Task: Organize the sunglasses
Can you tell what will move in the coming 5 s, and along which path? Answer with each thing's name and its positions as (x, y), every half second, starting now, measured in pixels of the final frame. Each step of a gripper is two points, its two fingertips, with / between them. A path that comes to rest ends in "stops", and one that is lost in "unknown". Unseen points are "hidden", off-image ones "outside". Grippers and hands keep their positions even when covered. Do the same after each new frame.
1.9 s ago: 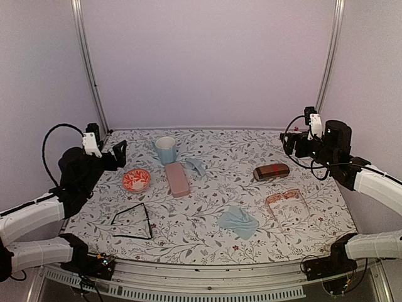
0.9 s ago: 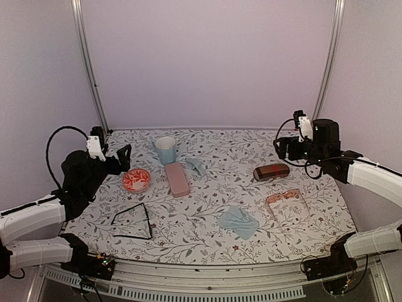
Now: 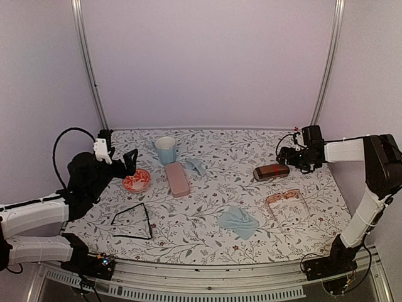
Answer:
brown plaid glasses case: (271, 172) (269, 172) (240, 172) (241, 173) (241, 173) (240, 173) (223, 158) (200, 164) (197, 168) (195, 170) (196, 171)
robot's left gripper: (115, 149)/(137, 151) (114, 151)/(136, 153) (114, 152)/(136, 154) (114, 153)/(136, 155) (113, 153)/(136, 154) (118, 153)/(140, 156) (151, 159)/(167, 174) (183, 159)/(189, 184) (190, 161)/(193, 186) (192, 167)/(194, 183) (193, 168)/(194, 184)
robot's right gripper: (276, 158)/(295, 163) (269, 164)/(286, 170) (243, 179)/(260, 181) (243, 169)/(260, 162) (236, 180)/(249, 168) (237, 182)/(247, 173) (224, 170)/(230, 160) (206, 182)/(207, 169) (204, 188)/(203, 174) stops

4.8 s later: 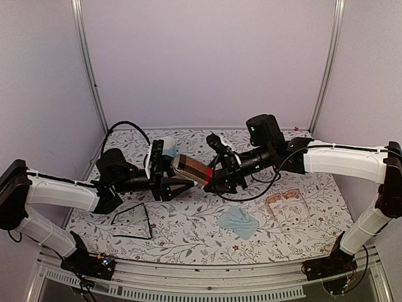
brown plaid glasses case: (195, 171) (196, 173) (195, 172) (196, 178) (197, 184) (198, 190) (199, 191) (199, 191) (200, 190) (202, 189) (205, 187)
robot's left gripper: (193, 167)/(194, 184) (194, 170)/(194, 186) (194, 170)/(194, 186) (194, 174)/(195, 190) (194, 179)/(194, 196) (191, 183)/(189, 203) (190, 185)/(188, 206) (189, 195)/(184, 215) (190, 187)/(187, 205) (192, 187)/(191, 203) (193, 186)/(192, 201)
robot's right gripper: (204, 190)/(202, 176) (201, 194)/(201, 176) (200, 193)/(201, 176) (200, 192)/(200, 176) (201, 193)/(199, 181) (204, 190)/(199, 181) (206, 189)/(200, 182) (214, 174)/(213, 169) (215, 180)/(217, 165) (211, 187)/(212, 181) (212, 183)/(213, 180)

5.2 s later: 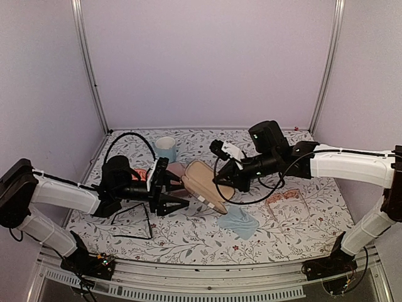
brown plaid glasses case: (207, 186) (219, 180) stops
robot's left gripper: (190, 184)/(189, 203) (168, 171)/(173, 194) (154, 162)/(166, 183) (152, 161)/(165, 181) (153, 161)/(166, 182) (152, 162)/(166, 180) (159, 169)/(173, 185) (169, 170)/(183, 185) (177, 173)/(191, 188) (194, 184)/(203, 201) (218, 209)/(219, 227)
robot's right gripper: (214, 180)/(215, 178) (227, 175)/(229, 173) (221, 176)/(222, 173) (221, 180)/(223, 174) (219, 183)/(223, 170) (226, 179)/(235, 166) (238, 217)/(245, 209) (238, 239)/(244, 233) (240, 241)/(244, 237) (245, 239)/(245, 239) (246, 234)/(246, 234)

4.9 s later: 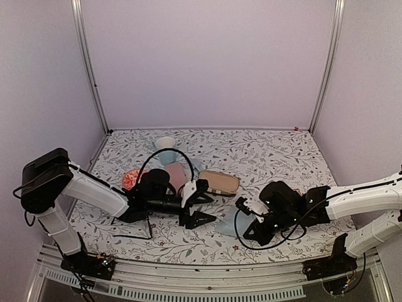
light blue cleaning cloth: (237, 223) (234, 220) (234, 220) (234, 220) (236, 224) (238, 227) (238, 227) (237, 228) (235, 229) (232, 228) (226, 217)
robot's left gripper: (212, 202)/(216, 220) (224, 222)/(223, 237) (224, 227)/(224, 238) (224, 231)/(224, 231) (224, 231)/(224, 231) (221, 230)/(221, 230) (221, 230)/(221, 230) (221, 230)/(221, 230) (217, 233)/(217, 233) (213, 229)/(213, 229) (210, 207)/(210, 207)
robot's right gripper: (244, 236)/(245, 236) (247, 233)/(248, 232) (248, 231)/(248, 231) (248, 230)/(248, 230) (242, 232)/(244, 231) (240, 239)/(245, 234) (236, 248)/(242, 241) (229, 249)/(235, 243) (230, 246)/(231, 245) (238, 235)/(239, 235) (240, 214)/(241, 214)

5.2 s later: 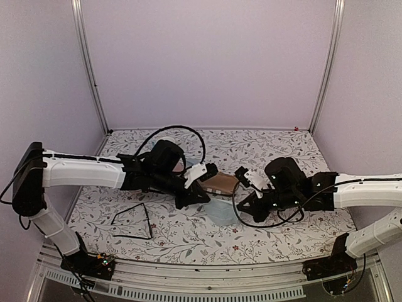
light blue cleaning cloth: (223, 211) (218, 199) (217, 227) (217, 234) (219, 236) (222, 237) (222, 237) (222, 237) (221, 237) (220, 238) (217, 239)
robot's left gripper: (208, 200)/(208, 200) (207, 187)/(207, 187) (202, 231)/(202, 231) (202, 242)/(202, 242) (210, 237)/(210, 237) (214, 234)/(214, 234) (211, 232)/(211, 232) (211, 231)/(211, 231) (211, 230)/(211, 230) (207, 237)/(207, 237) (209, 249)/(209, 249)
robot's right gripper: (239, 207)/(239, 206) (234, 199)/(234, 199) (232, 240)/(233, 240) (232, 248)/(233, 248) (237, 250)/(237, 250) (241, 243)/(242, 242) (240, 241)/(242, 240) (239, 237)/(242, 236) (235, 233)/(240, 230) (230, 231)/(235, 228) (236, 228)/(242, 225)

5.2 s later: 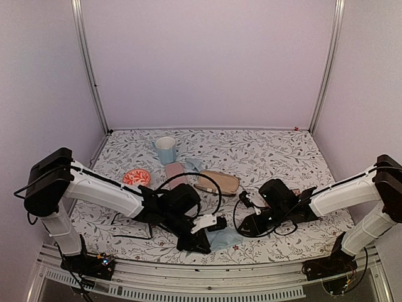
light blue cleaning cloth: (215, 240) (217, 239) (218, 239) (218, 239) (218, 239) (219, 238) (219, 224) (219, 208) (220, 211) (222, 218) (220, 232)
robot's left gripper: (209, 250)/(209, 253) (206, 240)/(207, 251) (203, 216)/(206, 225) (209, 219)/(211, 225) (210, 224)/(211, 229) (214, 226)/(214, 229) (211, 223)/(211, 223) (211, 198)/(211, 198) (208, 200)/(208, 200) (210, 209)/(210, 209) (207, 224)/(207, 224)
robot's right gripper: (238, 231)/(245, 228) (237, 232)/(239, 230) (239, 232)/(239, 232) (240, 232)/(240, 232) (241, 232)/(241, 232) (241, 233)/(241, 232) (240, 222)/(240, 222) (236, 197)/(236, 197) (237, 198)/(238, 197) (236, 211)/(236, 210) (238, 228)/(238, 228)

